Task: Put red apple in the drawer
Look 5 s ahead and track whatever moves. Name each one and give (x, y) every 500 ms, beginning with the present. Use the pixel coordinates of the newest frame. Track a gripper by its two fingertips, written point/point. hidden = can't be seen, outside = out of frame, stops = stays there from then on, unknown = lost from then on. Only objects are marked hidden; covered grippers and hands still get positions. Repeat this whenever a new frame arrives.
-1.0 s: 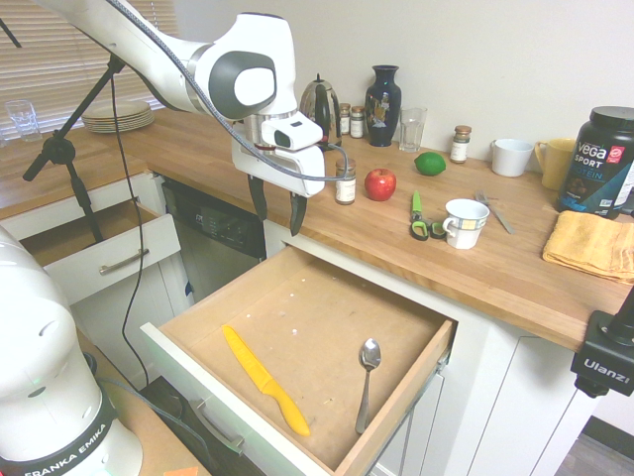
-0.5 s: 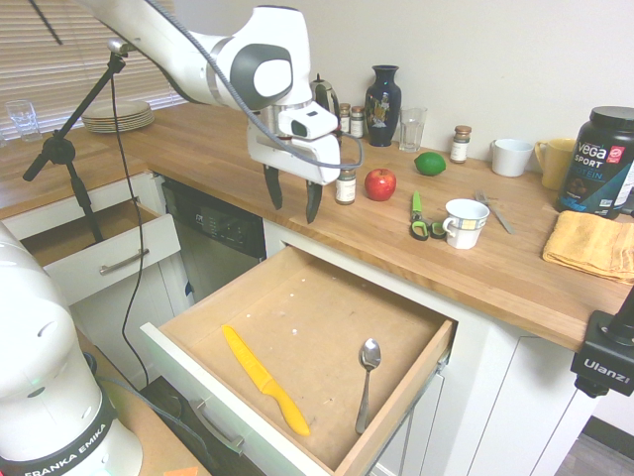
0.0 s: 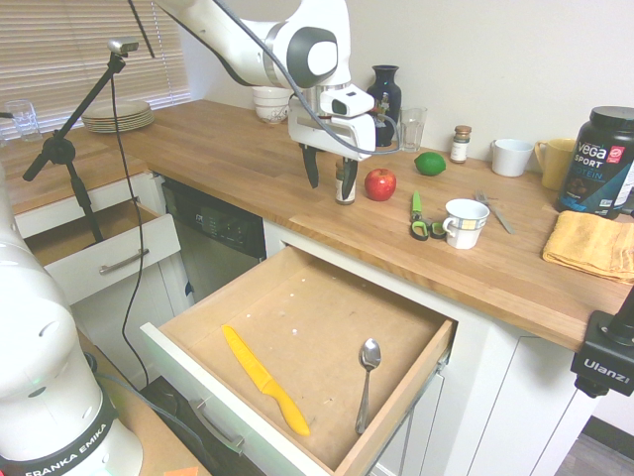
red apple: (380, 184) (380, 184) (380, 184) (380, 184) (380, 184) (381, 184) (382, 185) (382, 179) (379, 146) (374, 118) (363, 116)
gripper: (347, 195)/(320, 184) (372, 171)/(345, 162) (388, 163)/(362, 154) (395, 164)/(369, 155) (397, 181)/(372, 172) (395, 190)/(370, 181) (396, 192)/(371, 183) (394, 190)/(374, 183) (394, 161)/(374, 154) (386, 121)/(364, 116) (375, 121)/(353, 116)

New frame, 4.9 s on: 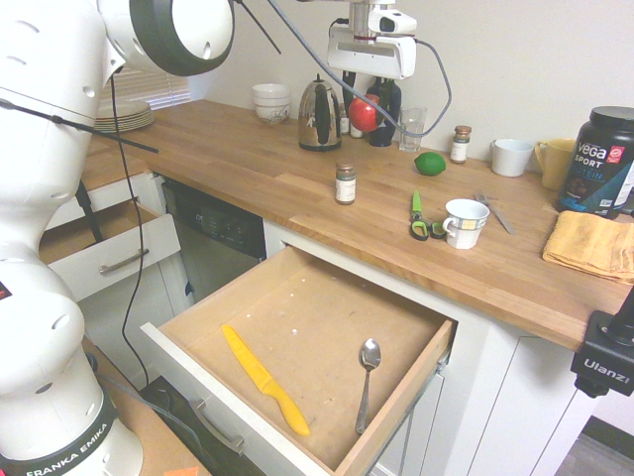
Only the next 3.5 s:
red apple: (366, 113) (351, 127) (329, 163) (300, 223) (293, 262) (300, 287) (308, 311) (315, 329)
gripper: (377, 120)/(355, 114) (363, 136)/(341, 129) (342, 172)/(320, 163) (311, 236)/(290, 223) (303, 272)/(282, 257) (312, 317)/(294, 301) (325, 333)/(306, 316) (324, 340)/(306, 324)

